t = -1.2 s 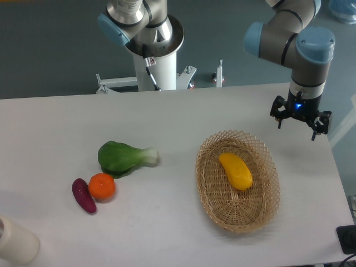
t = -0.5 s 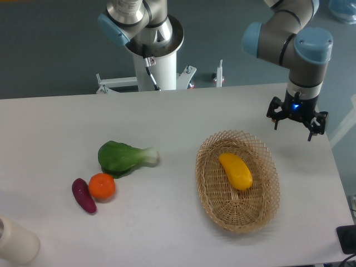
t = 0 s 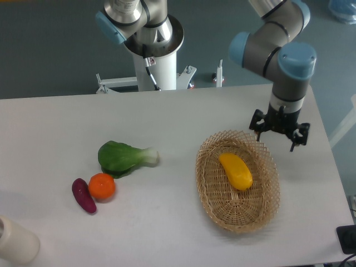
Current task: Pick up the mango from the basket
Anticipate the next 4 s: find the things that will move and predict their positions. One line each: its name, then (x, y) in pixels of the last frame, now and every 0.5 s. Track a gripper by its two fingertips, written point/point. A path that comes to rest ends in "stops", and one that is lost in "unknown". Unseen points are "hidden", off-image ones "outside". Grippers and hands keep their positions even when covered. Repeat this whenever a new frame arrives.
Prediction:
yellow mango: (236, 171) (236, 171) (236, 171) (235, 172) (237, 172) (244, 169) (257, 161) (269, 152) (275, 146)
gripper: (291, 147)/(260, 138) (266, 162)/(237, 152) (256, 166)/(226, 160) (251, 170)/(222, 166) (243, 172)/(226, 170) (249, 169)/(234, 167) (268, 161)/(252, 159) (283, 150)/(266, 145) (286, 147)/(268, 141)

